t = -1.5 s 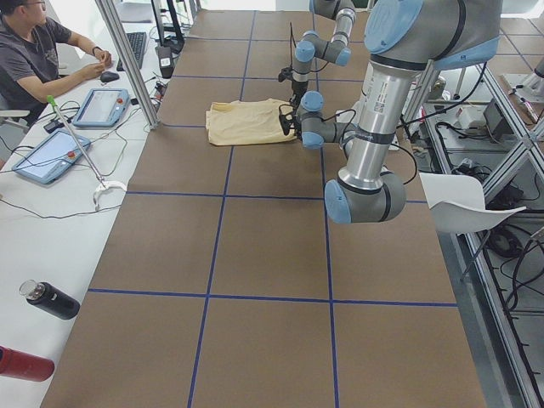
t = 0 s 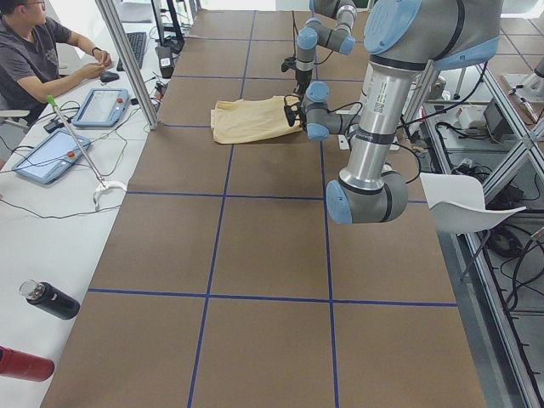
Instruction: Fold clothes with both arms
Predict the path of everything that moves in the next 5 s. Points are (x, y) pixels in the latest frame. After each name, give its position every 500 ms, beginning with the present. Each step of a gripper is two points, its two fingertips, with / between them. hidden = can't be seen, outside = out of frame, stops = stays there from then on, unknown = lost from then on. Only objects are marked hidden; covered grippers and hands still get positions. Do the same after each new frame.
pale yellow garment: (256, 120) (260, 121) (264, 122) (268, 123) (263, 124) (259, 125) (256, 125) stops
robot's left gripper: (302, 126)/(301, 125) (321, 121)/(321, 120) (324, 119)/(323, 118) (308, 114)/(308, 114) (287, 115)/(287, 114) (269, 119)/(269, 119) (255, 126)/(255, 125) (246, 127)/(246, 126) (244, 132)/(244, 132) (244, 131)/(244, 131) (243, 137)/(241, 127)
robot's right gripper: (302, 101)/(302, 100) (311, 102)/(311, 102) (313, 100)/(313, 99) (296, 93)/(296, 92) (275, 87)/(275, 87) (253, 93)/(253, 93) (242, 98)/(242, 98) (238, 100)/(238, 100) (235, 103)/(235, 103) (233, 105)/(234, 105) (227, 104)/(234, 98)

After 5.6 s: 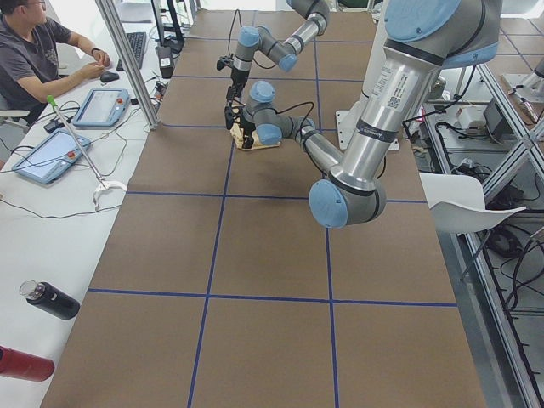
robot's right gripper: (231, 106)/(238, 98) (244, 114)/(245, 104) (253, 122)/(249, 110) (255, 125)/(250, 113) (253, 123)/(248, 111) (253, 123)/(248, 111) (254, 124)/(249, 112) (249, 130)/(244, 118) (238, 129)/(233, 117) (228, 128)/(225, 115) (231, 125)/(231, 114)

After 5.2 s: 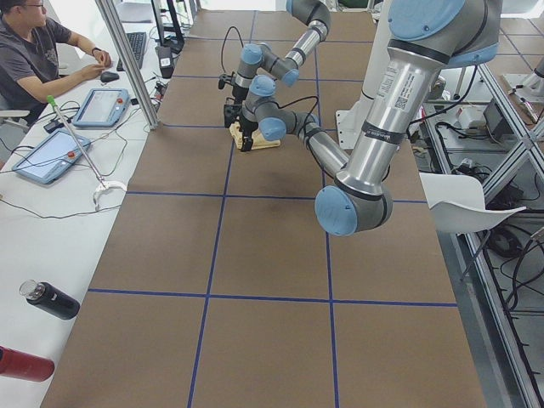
robot's right gripper: (233, 123)/(236, 113) (233, 120)/(242, 113) (239, 122)/(248, 115) (243, 124)/(252, 117) (244, 123)/(249, 120) (241, 122)/(247, 120) (237, 120)/(244, 119) (238, 121)/(246, 120) (239, 121)/(247, 120) (240, 122)/(248, 121) (244, 122)/(244, 122)

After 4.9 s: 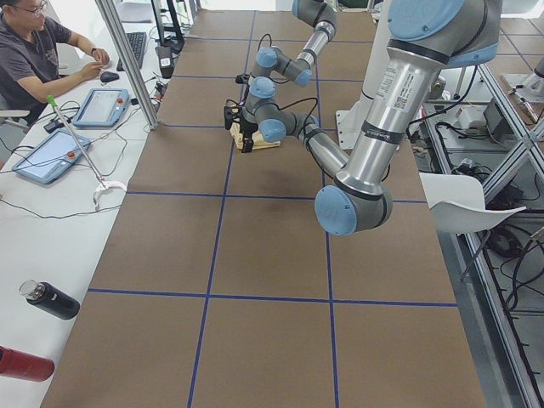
robot's left gripper: (243, 152)/(242, 134) (244, 153)/(242, 135) (243, 154)/(242, 136) (243, 154)/(242, 136) (243, 154)/(241, 136) (243, 154)/(241, 136) (243, 155)/(241, 137) (242, 156)/(240, 138) (233, 155)/(234, 137) (210, 175)/(217, 157) (181, 200)/(191, 180)
robot's right gripper: (244, 122)/(244, 122) (240, 121)/(240, 121) (231, 125)/(231, 125) (222, 125)/(226, 123) (223, 125)/(232, 119) (223, 126)/(230, 118) (219, 125)/(225, 115) (211, 116)/(216, 105) (207, 88)/(209, 76) (215, 58)/(214, 47) (230, 32)/(228, 23)

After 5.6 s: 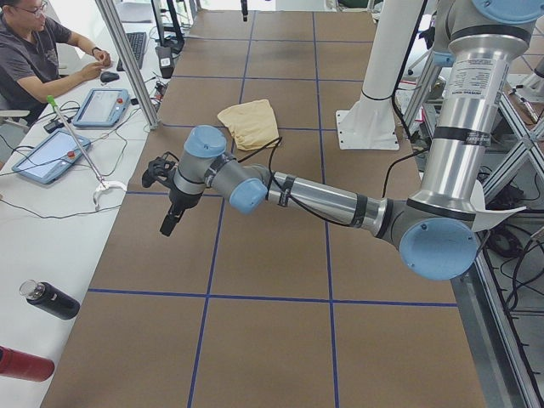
robot's left gripper: (166, 233)/(180, 211) (186, 268)/(198, 240) (203, 285)/(214, 258) (221, 290)/(233, 262) (232, 302)/(241, 272) stops
robot's right gripper: (246, 22)/(245, 14) (250, 15)/(249, 7) (253, 14)/(253, 5) (256, 16)/(256, 6) (265, 19)/(265, 12) (268, 16)/(269, 9) (266, 10)/(269, 3) (266, 9)/(269, 3) (266, 9)/(269, 3) (266, 10)/(269, 3) (265, 15)/(268, 7)

